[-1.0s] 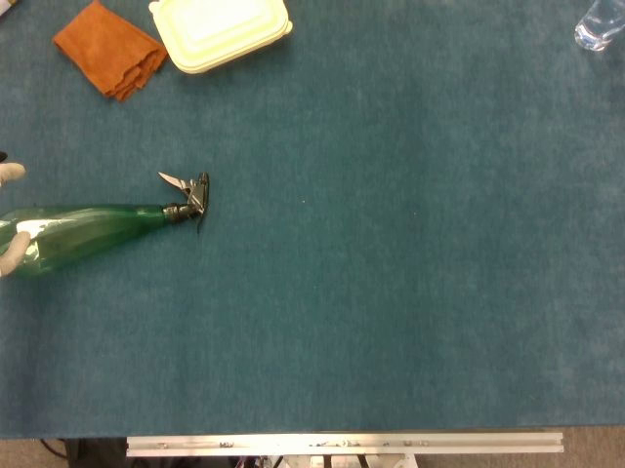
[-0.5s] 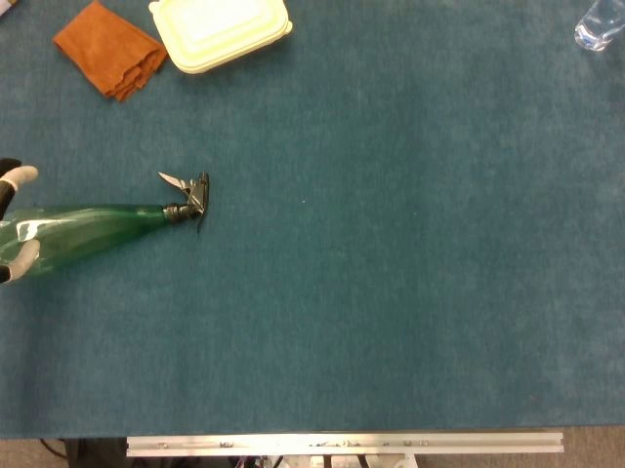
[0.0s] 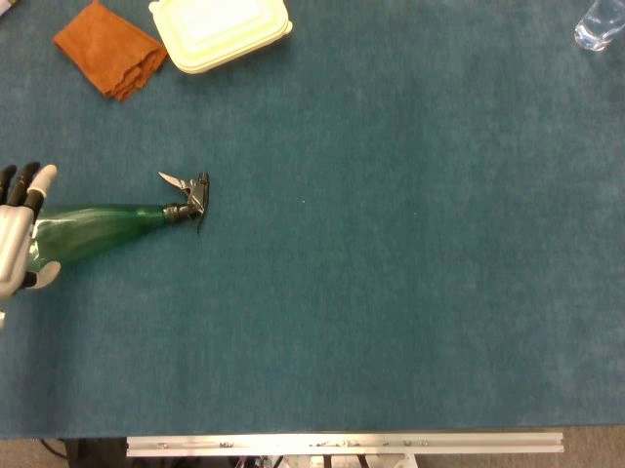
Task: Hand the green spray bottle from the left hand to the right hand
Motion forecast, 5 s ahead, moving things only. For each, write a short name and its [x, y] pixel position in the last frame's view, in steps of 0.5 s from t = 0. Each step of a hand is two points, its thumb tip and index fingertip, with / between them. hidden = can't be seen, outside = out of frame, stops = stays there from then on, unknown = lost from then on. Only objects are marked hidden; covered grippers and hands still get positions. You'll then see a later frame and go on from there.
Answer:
green spray bottle: [90, 229] [90, 229] [90, 229] [100, 222] [154, 205] [215, 206] [252, 198] [271, 190] [277, 191] stops
left robot hand: [56, 264]/[52, 168] [70, 275]/[75, 181] [65, 274]/[67, 187] [79, 265]/[78, 194] [133, 255]/[133, 184] [195, 262]/[199, 185] [233, 258]/[234, 177] [255, 251]/[251, 168] [263, 254]/[257, 170] [268, 252]/[257, 168] [271, 253]/[257, 168]
right robot hand: outside outside outside outside outside [537, 220]/[551, 128] [448, 222]/[463, 115] [370, 210]/[390, 104] [328, 196]/[354, 86] [295, 183]/[324, 71] [283, 160]/[306, 62]

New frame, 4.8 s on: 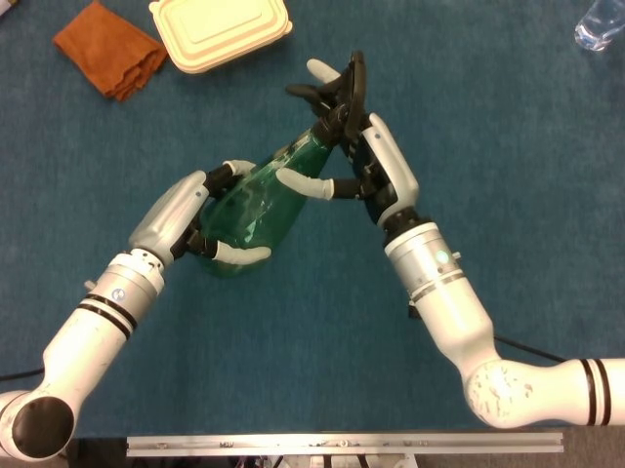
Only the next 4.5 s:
green spray bottle: [275, 187] [278, 189] [280, 189] [282, 185] [288, 181] [298, 176] [355, 143] [385, 140] [415, 147] [436, 153]
left robot hand: [269, 252]/[256, 167] [276, 255]/[259, 170] [279, 254]/[263, 169] [279, 250]/[264, 164] [279, 248]/[270, 161] [276, 252]/[273, 145] [264, 256]/[268, 145] [246, 252]/[253, 138] [226, 258]/[239, 145] [216, 256]/[234, 146]
right robot hand: [279, 174]/[310, 64] [288, 141]/[302, 58] [296, 122]/[298, 57] [300, 116]/[300, 55] [311, 107]/[303, 62] [333, 96]/[322, 53] [363, 75]/[352, 33] [406, 76]/[371, 42] [437, 86]/[395, 56] [453, 91]/[412, 62]

